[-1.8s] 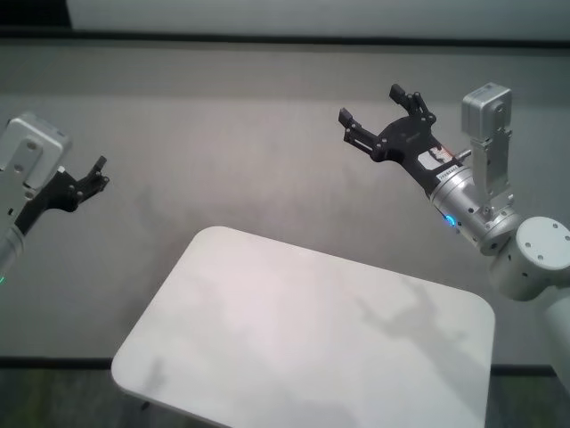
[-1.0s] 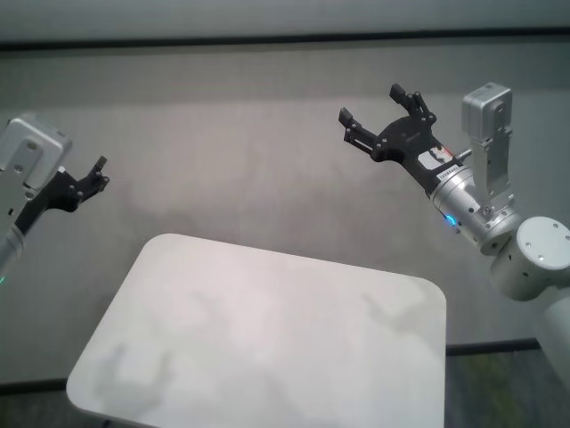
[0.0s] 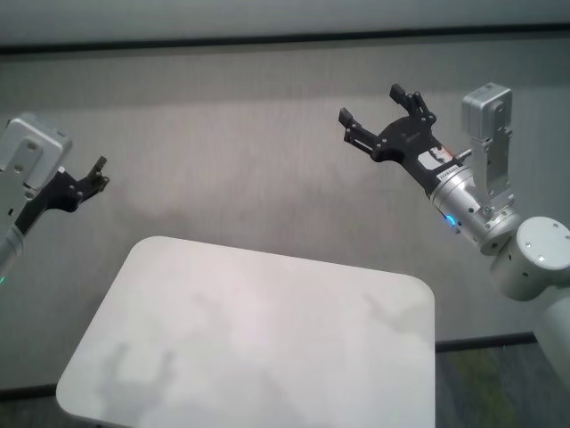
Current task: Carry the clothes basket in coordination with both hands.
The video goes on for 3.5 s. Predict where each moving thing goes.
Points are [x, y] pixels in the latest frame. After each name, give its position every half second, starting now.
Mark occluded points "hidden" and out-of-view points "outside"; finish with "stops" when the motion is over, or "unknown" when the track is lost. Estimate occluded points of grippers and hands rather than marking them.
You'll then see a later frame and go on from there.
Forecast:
robot's left gripper: [65, 132] [65, 132] [75, 192] [85, 238] [85, 235] stops
robot's right gripper: [370, 108] [370, 108] [359, 153] [345, 218] [346, 214] stops

